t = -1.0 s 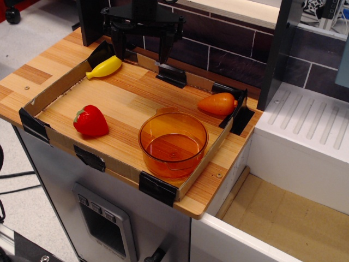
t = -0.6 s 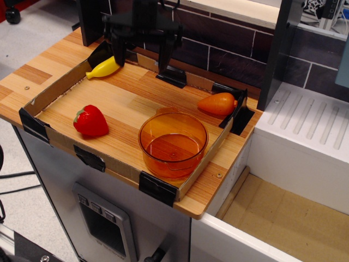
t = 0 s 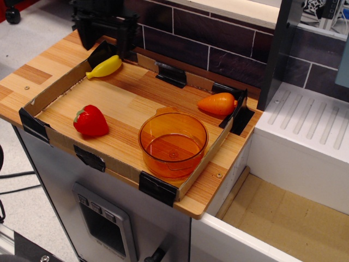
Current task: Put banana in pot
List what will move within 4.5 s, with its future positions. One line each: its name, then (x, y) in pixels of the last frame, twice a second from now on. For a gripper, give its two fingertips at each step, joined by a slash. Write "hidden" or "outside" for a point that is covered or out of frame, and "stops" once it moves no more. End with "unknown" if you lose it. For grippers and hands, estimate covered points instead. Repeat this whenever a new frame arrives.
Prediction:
yellow toy banana: (106, 68) (106, 68) (106, 68) (107, 70) (107, 73) (124, 70) (149, 74) (167, 101) (172, 140) (181, 154)
black robot gripper: (88, 49)/(122, 59) (93, 57)/(121, 65) (97, 65)/(123, 74) (98, 69)/(118, 78) (98, 73)/(112, 81) (115, 70)/(130, 79) (140, 74)/(158, 85) (155, 97)/(174, 109) (153, 112)/(179, 125) (153, 118)/(189, 137)

